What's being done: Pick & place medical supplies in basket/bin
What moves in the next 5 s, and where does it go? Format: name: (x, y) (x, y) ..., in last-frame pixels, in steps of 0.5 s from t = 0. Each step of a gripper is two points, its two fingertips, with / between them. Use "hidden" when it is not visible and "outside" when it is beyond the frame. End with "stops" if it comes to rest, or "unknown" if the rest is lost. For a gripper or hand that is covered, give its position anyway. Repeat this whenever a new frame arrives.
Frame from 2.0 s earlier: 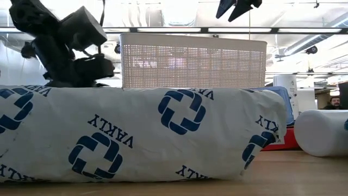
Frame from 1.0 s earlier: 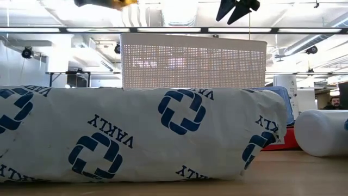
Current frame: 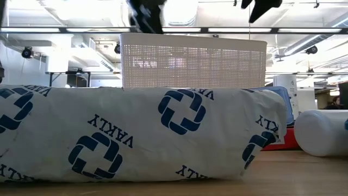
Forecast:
white plastic bottle: (333, 133) (333, 133) (333, 133) (333, 133) (333, 133) (333, 133) (336, 134) (331, 130) (292, 75) (253, 2) hidden
flat red medicine box: (283, 139) (283, 139) (283, 139) (283, 139) (283, 139) (283, 139) (283, 139) (284, 139) (284, 136) (291, 134) (291, 134)
robot's left gripper: (156, 39)/(161, 37) (93, 40)/(99, 30) (63, 67)/(66, 53) (62, 75)/(64, 63) (61, 77)/(66, 65) (62, 78)/(66, 66) (62, 78)/(67, 66) (62, 78)/(67, 66) (62, 78)/(66, 66) (61, 78)/(66, 66) (39, 82)/(45, 68)
robot's right gripper: (243, 10)/(250, 23) outside/(267, 18) (293, 26)/(323, 56) (334, 41)/(317, 83) outside/(299, 100) outside/(323, 113) outside/(333, 126) outside/(329, 141) (320, 86)/(305, 93) (219, 11)/(227, 16) (184, 32)/(193, 44)

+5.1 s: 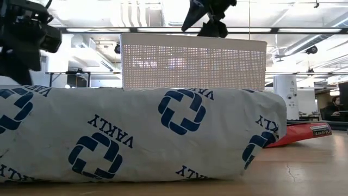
robot's left gripper: (31, 85)/(38, 71) outside/(0, 58) outside outside outside outside outside (144, 31)/(157, 21) (126, 9)/outside (86, 29)/(88, 8) (62, 42)/(51, 19)
robot's right gripper: (183, 31)/(193, 44) (195, 31)/(207, 41) (198, 35)/(205, 44) (200, 37)/(204, 45) (201, 40)/(206, 47) (200, 40)/(206, 47) (199, 29)/(207, 34) (210, 22)/(218, 29) (245, 28)/(253, 37) (291, 19)/(309, 35) (263, 37)/(296, 66)

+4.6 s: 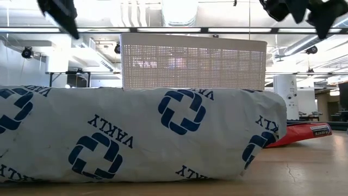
clear container with blue lid: hidden hidden hidden hidden hidden hidden (246, 95) (239, 75) (227, 41) (215, 7) (211, 37)
flat red medicine box: (291, 134) (291, 134) (291, 134) (291, 134) (291, 134) (291, 134) (302, 136) (309, 137) stops
robot's left gripper: (78, 35)/(77, 15) (61, 43)/(49, 19) (97, 41)/(92, 16) (134, 79)/(144, 61) (168, 101)/(187, 79) (167, 110)/(187, 89) (179, 116)/(201, 96) (178, 107)/(200, 87) (188, 64)/(211, 40) outside outside
robot's right gripper: (301, 22)/(323, 37) (257, 59)/(291, 83) (260, 98)/(295, 122) (251, 99)/(278, 127) (246, 99)/(271, 126) (232, 108)/(256, 138) (205, 95)/(226, 127) (218, 87)/(232, 107) (228, 64)/(235, 77) outside (203, 27)/(209, 35)

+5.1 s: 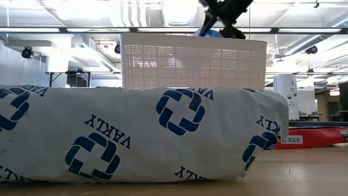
robot's left gripper: outside (101, 66)/(114, 44) (106, 69)/(93, 49) (96, 115)/(81, 112) (72, 133)/(59, 142) (82, 25)/(78, 15) (152, 14)/(156, 10) (155, 30)/(163, 23) (116, 28)/(123, 16) (130, 82)/(143, 74) (139, 90)/(148, 88)
robot's right gripper: (199, 37)/(207, 44) (193, 17)/(204, 31) outside/(234, 3) (244, 1)/(248, 17) (243, 11)/(248, 27) (235, 2)/(242, 19) outside/(244, 3) outside outside/(250, 4) outside/(250, 4) outside/(252, 6)

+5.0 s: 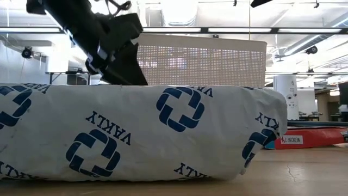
robot's left gripper: (139, 90)/(148, 88) (132, 110)/(140, 109) (133, 122)/(143, 123) (135, 129)/(142, 132) (137, 126)/(142, 125) (168, 43)/(175, 35) (162, 11)/(168, 11) (138, 13)/(152, 7) (85, 50)/(116, 34) (125, 103)/(155, 83) (116, 133)/(150, 125)
robot's right gripper: outside/(252, 6) outside/(252, 6) outside/(256, 10) outside/(259, 14) outside/(260, 15) outside/(259, 13) outside/(258, 2) outside outside/(268, 9) outside/(271, 12) (263, 5)/(274, 22)

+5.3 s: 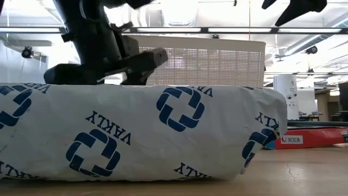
robot's left gripper: (115, 119)/(142, 115) (111, 134)/(135, 133) (111, 93)/(120, 91) outside (154, 30)/(164, 23) (124, 3)/outside (137, 67)/(165, 51) (157, 109)/(187, 102) (144, 132)/(161, 131) (158, 110)/(162, 109) outside
robot's right gripper: (264, 9)/(276, 25) (264, 10)/(275, 25) (264, 10)/(275, 25) (266, 9)/(274, 23) (267, 6)/(277, 22) (267, 5)/(276, 22) (265, 7)/(276, 23) (270, 15)/(282, 30) (269, 14)/(282, 30) (269, 14)/(281, 30) outside/(280, 21)

